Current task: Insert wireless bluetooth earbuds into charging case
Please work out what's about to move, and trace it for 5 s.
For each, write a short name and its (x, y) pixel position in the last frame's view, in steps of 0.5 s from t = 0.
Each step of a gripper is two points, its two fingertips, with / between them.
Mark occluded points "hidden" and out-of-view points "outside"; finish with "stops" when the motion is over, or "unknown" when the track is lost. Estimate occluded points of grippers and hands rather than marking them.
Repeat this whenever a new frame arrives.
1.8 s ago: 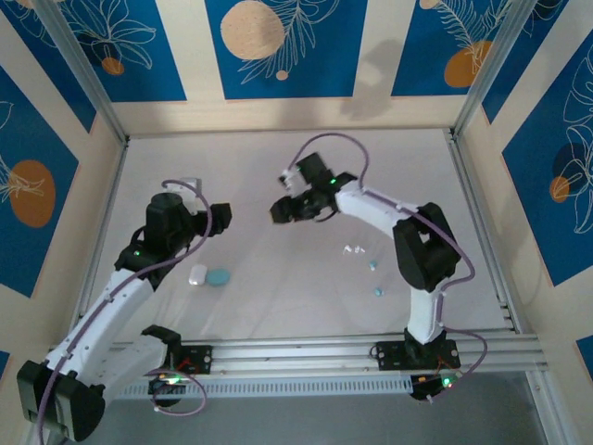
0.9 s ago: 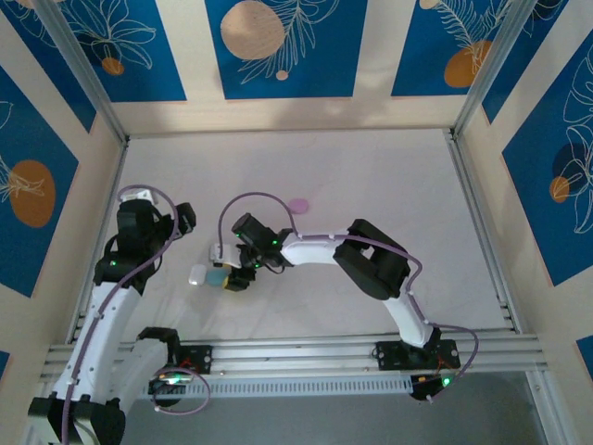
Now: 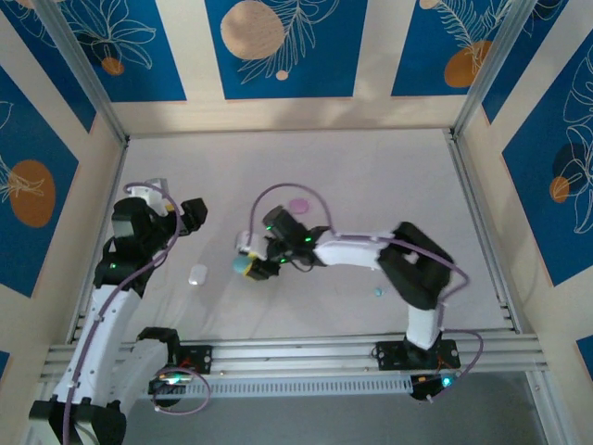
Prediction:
light blue charging case: (244, 265) (296, 196) (295, 198) (296, 191) (296, 183) stops
robot's left gripper: (173, 205)/(198, 199) (258, 185)/(271, 186) (282, 189)/(292, 190) (292, 190)/(295, 190) (293, 179)/(295, 178) stops
robot's right gripper: (249, 262)/(252, 250) (299, 195)/(307, 185) (297, 196)/(306, 186) (297, 192)/(306, 181) (304, 191)/(316, 174) (300, 182)/(313, 163) (297, 182)/(307, 167) (298, 184)/(307, 169) (299, 188)/(309, 171) (302, 189)/(312, 170) (301, 183)/(313, 164)

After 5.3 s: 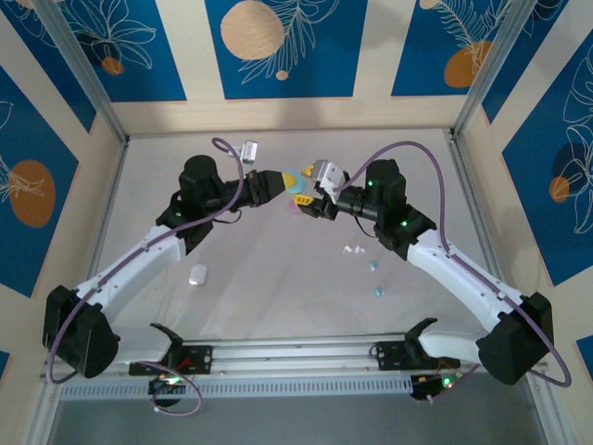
light blue charging case: (294, 182) (294, 182) (295, 182) (300, 191) stops
robot's left gripper: (292, 179)/(294, 178) (292, 179)/(294, 178) (292, 179)/(296, 176) (269, 176)/(282, 197) (286, 188)/(292, 210) (291, 189)/(295, 206) (293, 189)/(297, 206) (297, 190)/(300, 207) stops
robot's right gripper: (300, 183)/(312, 164) (299, 182)/(311, 163) (300, 179)/(308, 167) (307, 189)/(312, 178) (306, 197)/(309, 187) (304, 195)/(307, 184) (304, 194)/(307, 183) (304, 194)/(307, 183) (304, 194)/(307, 183) (303, 196)/(306, 185) (306, 195)/(311, 181)

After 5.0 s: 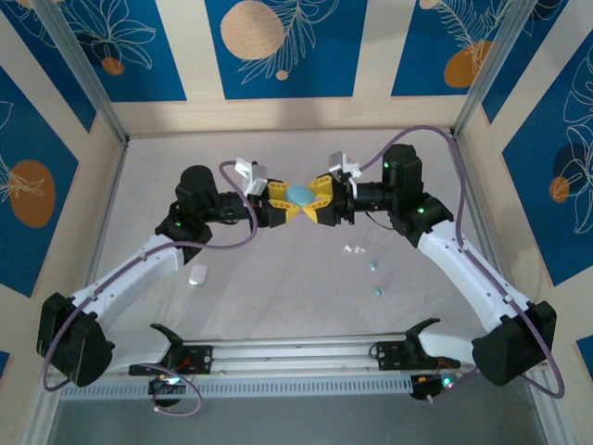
robot's right gripper: (306, 195)/(311, 181) (310, 175)/(319, 163) (331, 157)/(343, 154) (381, 233)/(390, 239) (380, 256)/(388, 261) (380, 260)/(387, 264) stops

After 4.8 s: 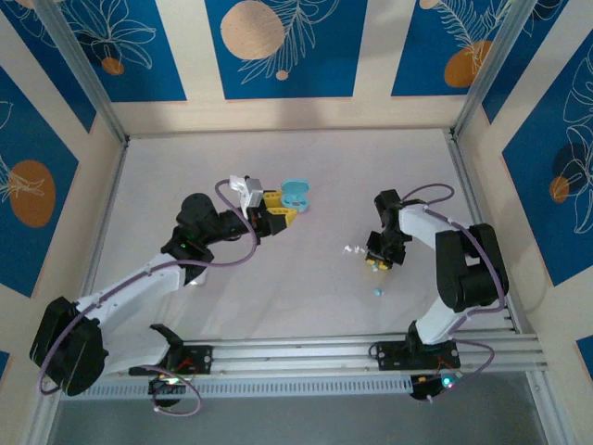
light blue earbud: (375, 267) (363, 253) (337, 225) (326, 210) (323, 206) (316, 204) (308, 203) (297, 202) (291, 202) stops
robot's right gripper: (382, 260)/(388, 262) (367, 242)/(372, 244) (331, 205)/(333, 206) (325, 199)/(326, 200) (323, 189)/(324, 192) (322, 182)/(323, 185) (307, 188)/(309, 190) (298, 185)/(301, 185) stops

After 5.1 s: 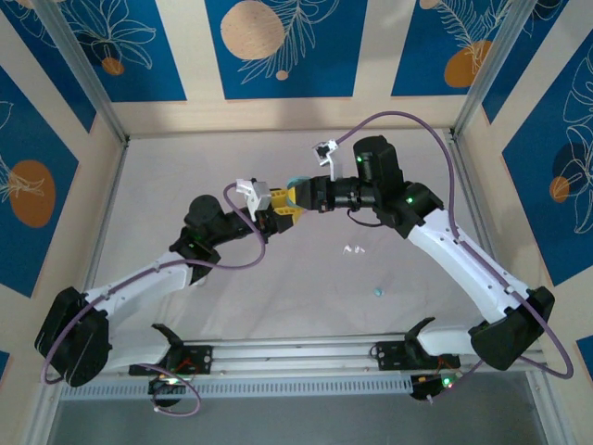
robot's right gripper: (296, 183)/(301, 182) (298, 183)/(305, 182) (300, 182)/(310, 181) (368, 179)/(377, 182) (389, 263)/(397, 271) (382, 267)/(393, 275) (378, 276)/(390, 284) (376, 281)/(388, 288) (381, 273)/(394, 281) (379, 280)/(392, 287) (381, 284)/(391, 289)

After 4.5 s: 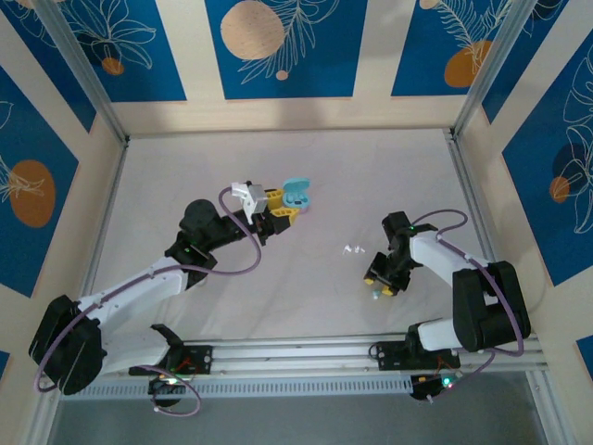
light blue earbud: (377, 293) (377, 293) (376, 294) (377, 294) (373, 289) (354, 256) (328, 212) (315, 201) (310, 202) stops
robot's right gripper: (379, 280)/(392, 287) (381, 284)/(391, 289) (382, 286)/(390, 290) (382, 286)/(390, 290) (383, 286)/(389, 288) (357, 243)/(362, 245) (332, 192)/(336, 193) (316, 185)/(320, 186) stops

